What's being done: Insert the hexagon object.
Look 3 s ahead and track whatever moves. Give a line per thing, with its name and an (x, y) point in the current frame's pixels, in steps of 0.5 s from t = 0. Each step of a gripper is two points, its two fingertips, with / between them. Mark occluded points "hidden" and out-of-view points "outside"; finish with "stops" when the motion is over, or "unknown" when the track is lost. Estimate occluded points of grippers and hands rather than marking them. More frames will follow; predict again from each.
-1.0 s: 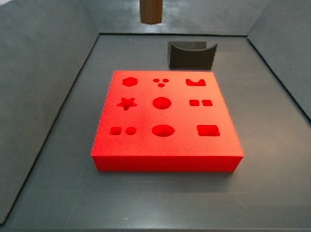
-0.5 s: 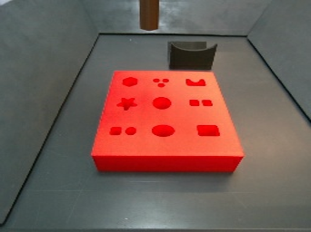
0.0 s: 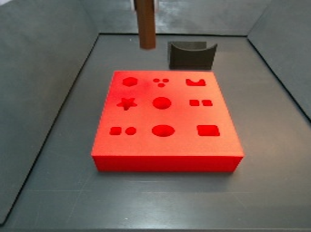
brown hexagonal peg: (146, 18) (132, 42) (127, 59) (128, 63) (124, 74) (119, 78) (115, 81)
red block with shaped holes: (166, 117) (166, 117) (166, 117) (165, 116) (161, 117) (157, 116) (153, 117)
gripper: (155, 10)/(134, 11) (141, 36)/(121, 36) (137, 55)/(118, 54) (137, 60)/(119, 58) (132, 71)/(115, 69) (128, 76)/(111, 74) (124, 79)/(107, 78)

